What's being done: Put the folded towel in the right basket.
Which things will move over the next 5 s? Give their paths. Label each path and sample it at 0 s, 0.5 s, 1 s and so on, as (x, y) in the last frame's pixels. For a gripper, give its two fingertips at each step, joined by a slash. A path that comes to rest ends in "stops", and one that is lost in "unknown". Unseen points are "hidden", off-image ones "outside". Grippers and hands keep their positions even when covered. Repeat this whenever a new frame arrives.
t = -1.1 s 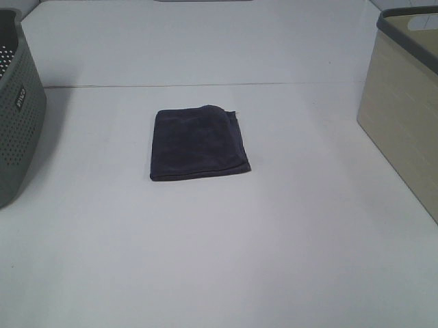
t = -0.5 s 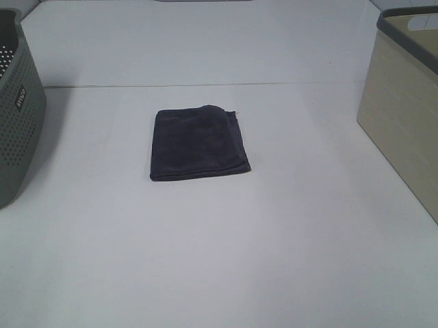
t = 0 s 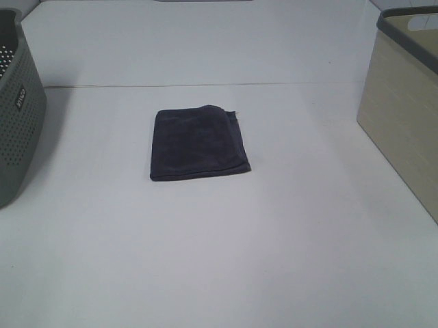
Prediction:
folded dark towel: (198, 143) (198, 143) (198, 143) (198, 143) (198, 143) (198, 143) (198, 143) (198, 143) (198, 144) (197, 144) (174, 148)
black robot gripper: outside outside outside outside outside outside outside (257, 111)/(307, 131) (238, 116)/(283, 135) (209, 122)/(248, 140) (186, 143)/(206, 151)

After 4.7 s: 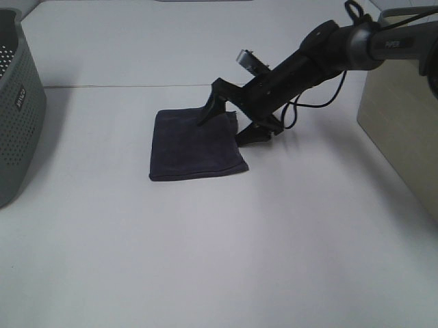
folded dark towel: (196, 144) (162, 149) (249, 66) hidden hidden hidden hidden hidden hidden hidden hidden
black robot gripper: (199, 124)/(237, 142) (180, 152)/(191, 155) outside outside outside outside outside outside outside outside outside

